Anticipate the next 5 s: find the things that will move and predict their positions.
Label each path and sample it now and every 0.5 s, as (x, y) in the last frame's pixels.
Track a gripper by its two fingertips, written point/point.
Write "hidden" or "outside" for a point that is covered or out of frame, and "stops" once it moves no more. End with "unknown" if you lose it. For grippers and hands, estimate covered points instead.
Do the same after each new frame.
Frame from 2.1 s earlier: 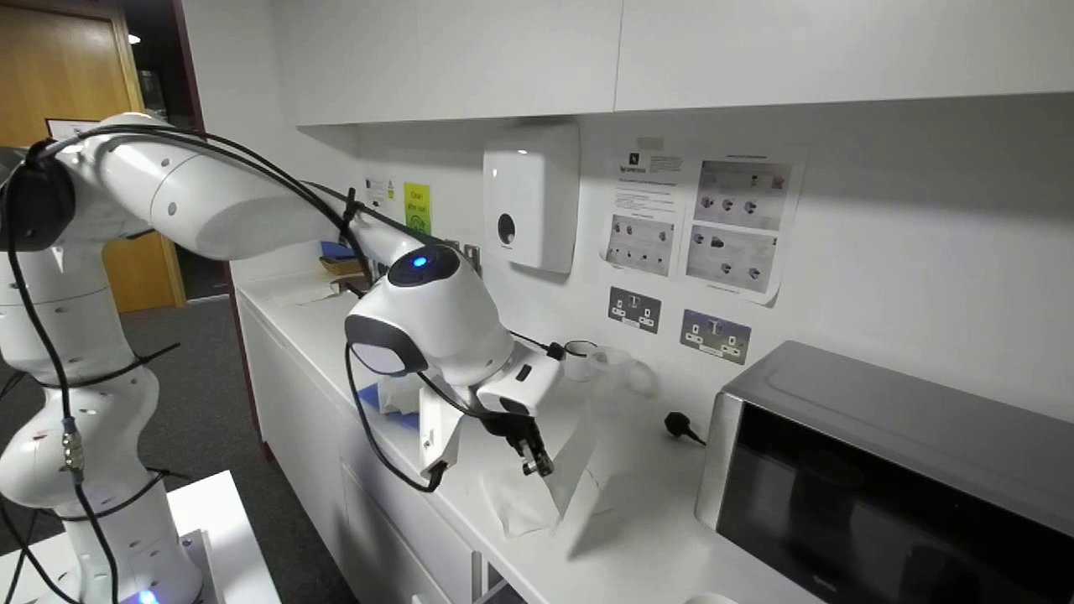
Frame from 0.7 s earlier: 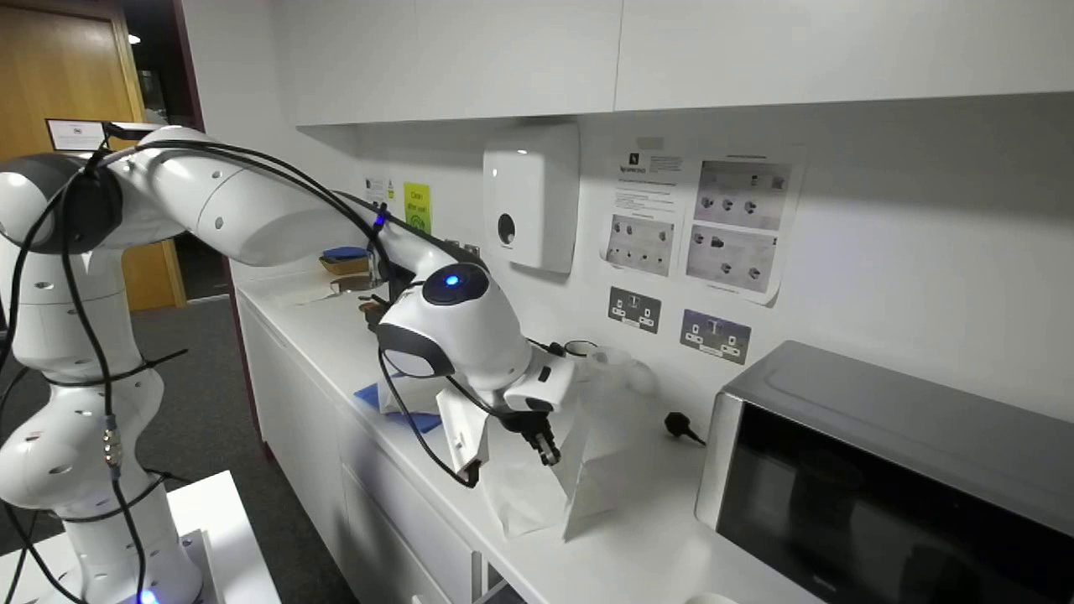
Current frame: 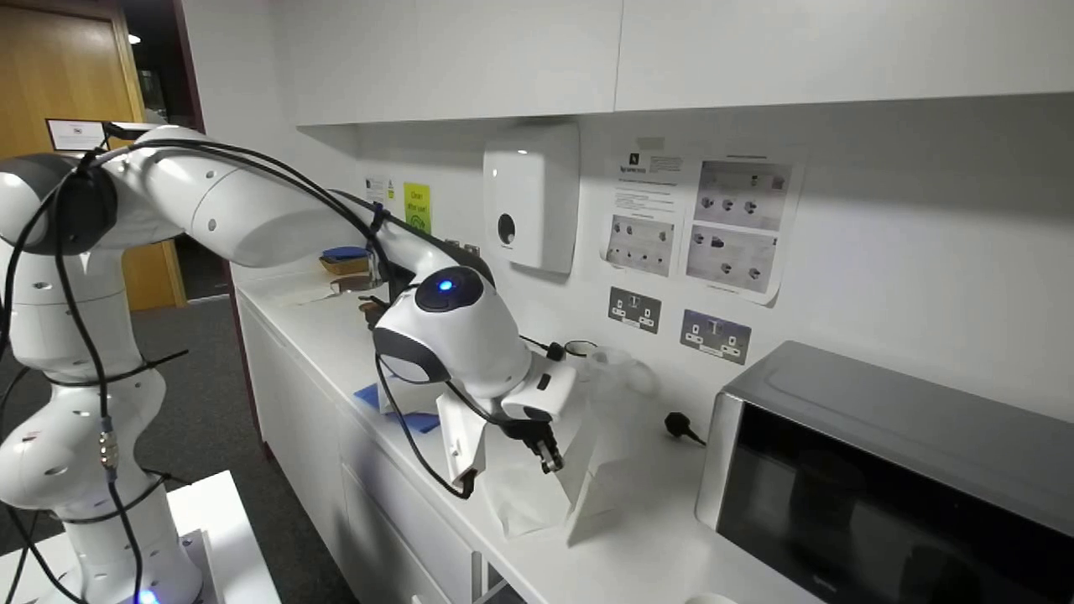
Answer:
white paper towel: (579, 470) (599, 484) (602, 474) (591, 458) (585, 447) (589, 445) (592, 443) (592, 446) (600, 464) (612, 480) (614, 480)
gripper: (558, 468)/(558, 467) (570, 486)/(570, 485) (574, 479)/(574, 478) (563, 453)/(563, 452) (550, 440)/(549, 439) (559, 447)/(559, 446) (564, 441)/(564, 440) (564, 443)/(563, 443) (571, 464)/(570, 463) (582, 484)/(582, 483) (575, 482)/(574, 481)

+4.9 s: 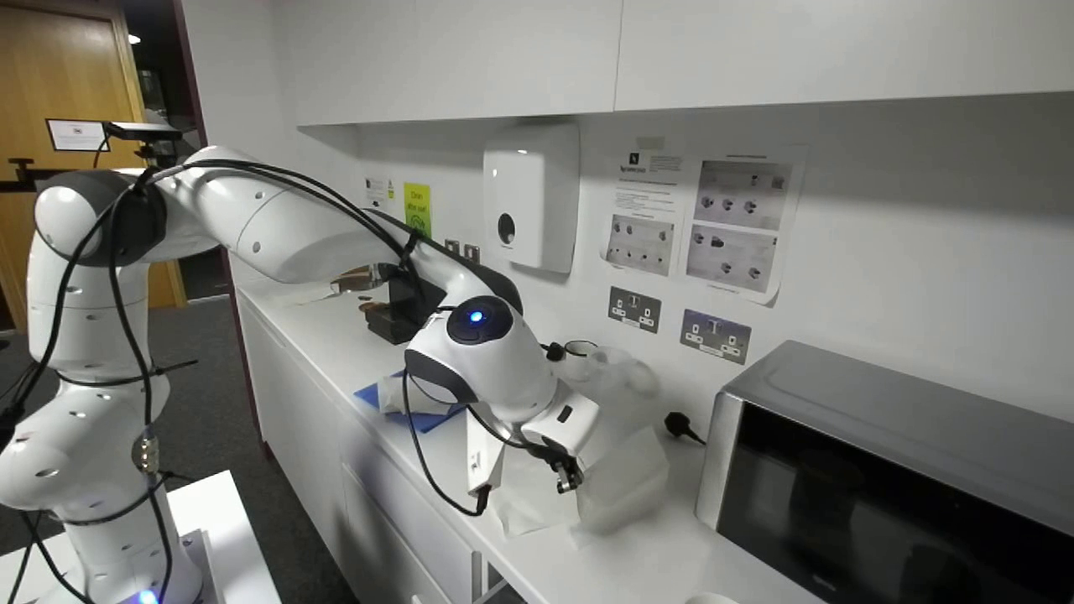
white paper towel: (618, 480) (606, 482) (598, 487) (591, 498) (584, 508) stops
wrinkled white paper towel: (522, 498) (522, 498) (520, 503) (512, 515) (507, 522) stops
gripper: (577, 483)/(577, 482) (567, 479)/(567, 478) (547, 486)/(547, 485) (528, 500)/(527, 499) (519, 510)/(514, 499) (523, 522)/(508, 485) (520, 507)/(502, 463) (488, 478)/(472, 438) (461, 425)/(437, 399) (444, 387)/(420, 369) (426, 372)/(406, 355)

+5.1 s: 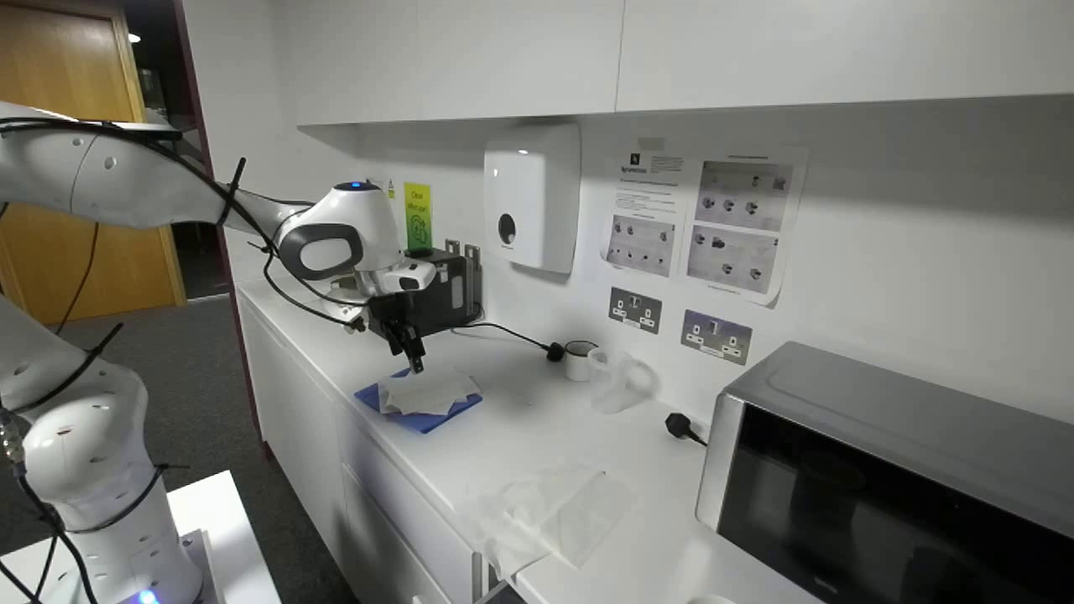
gripper: (419, 373)/(400, 355) (417, 373)/(398, 355) (415, 370)/(395, 354) (409, 351)/(382, 345) (423, 342)/(389, 346) (430, 352)/(394, 357) (430, 362)/(395, 366) (430, 363)/(394, 367) (424, 372)/(389, 375) (418, 379)/(383, 382) (413, 388)/(382, 390)

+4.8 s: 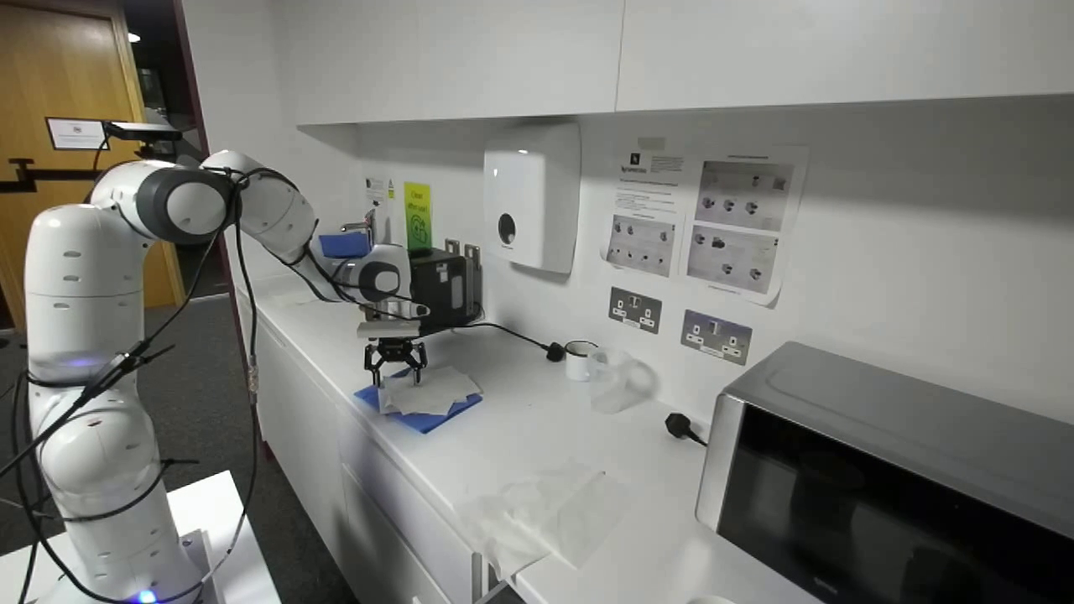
white paper towel: (428, 391) (425, 388) (425, 387) (426, 386) (426, 386) (426, 386) (426, 386) (426, 385) (427, 385) (428, 381) (429, 368)
gripper: (415, 385)/(381, 387) (408, 389)/(389, 390) (400, 388)/(397, 388) (410, 385)/(387, 387) (415, 377)/(381, 378) (414, 369)/(385, 370) (403, 374)/(394, 374) (398, 374)/(398, 374) (402, 366)/(401, 366) (398, 369)/(398, 369) (399, 378)/(399, 378)

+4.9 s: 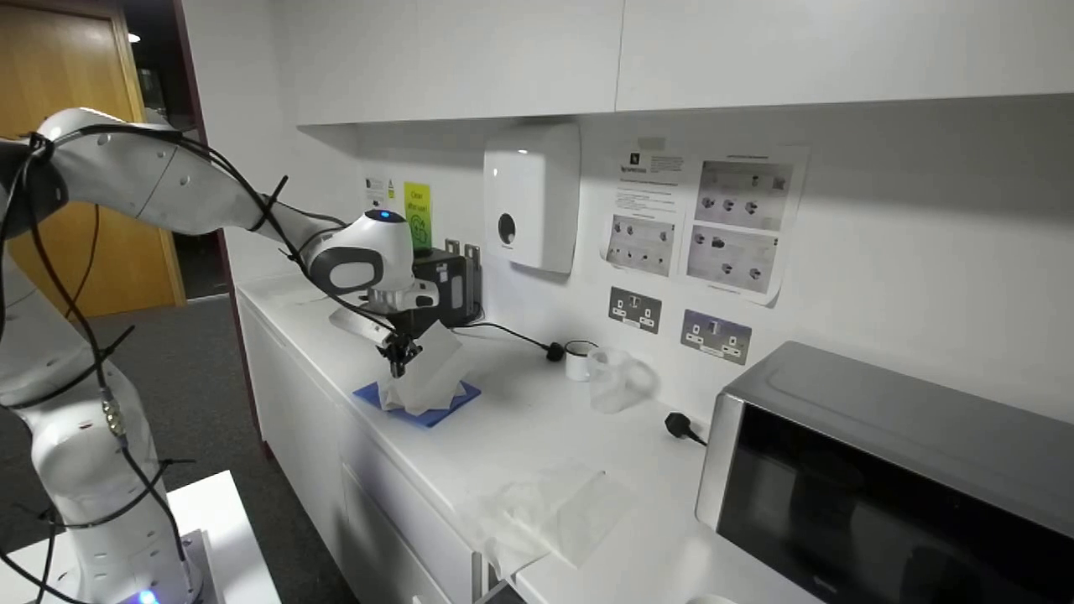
white paper towel: (430, 367) (429, 373) (428, 379) (430, 390) (430, 391) (431, 391) (438, 392) (474, 414) (495, 432) (512, 452) (520, 483)
gripper: (399, 377)/(399, 377) (402, 371)/(401, 371) (407, 367)/(407, 367) (404, 375)/(403, 374) (404, 375)/(403, 375) (405, 376)/(405, 376) (424, 381)/(424, 381) (448, 404)/(448, 404) (469, 409)/(469, 408) (479, 417)/(479, 417) (482, 427)/(483, 427)

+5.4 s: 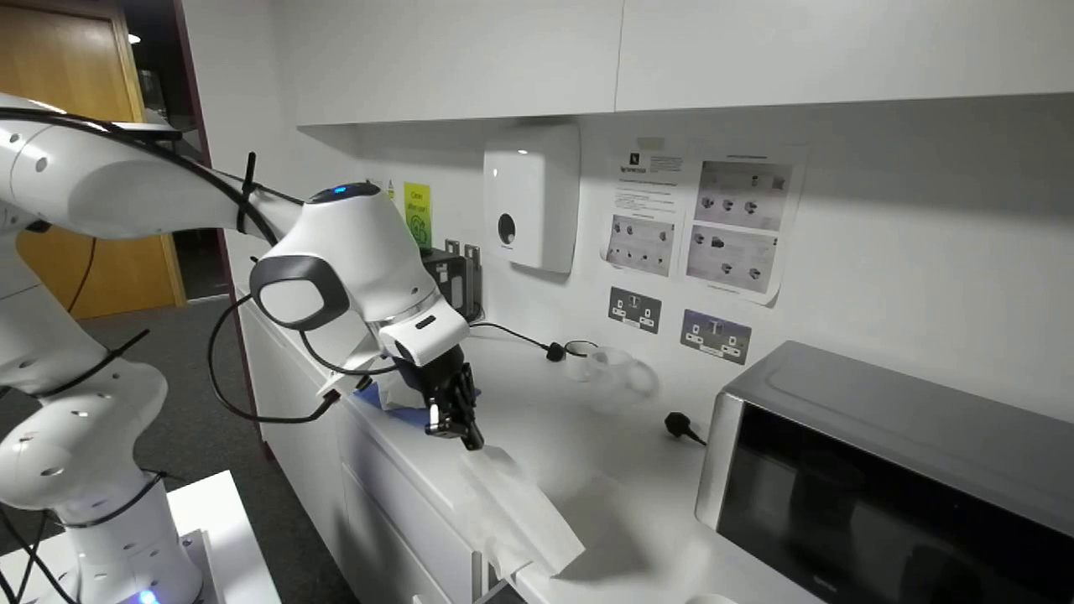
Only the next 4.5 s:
white paper towel: (519, 508) (511, 496) (503, 483) (499, 473) (502, 470) (503, 485) (501, 506) (493, 528) (491, 545) (486, 527)
gripper: (478, 448)/(478, 447) (470, 460)/(470, 459) (468, 423)/(468, 423) (469, 409)/(469, 409) (472, 407)/(472, 407) (475, 428)/(475, 428) (466, 465)/(467, 465) (458, 487)/(458, 486) (446, 507)/(447, 507) (451, 487)/(451, 486)

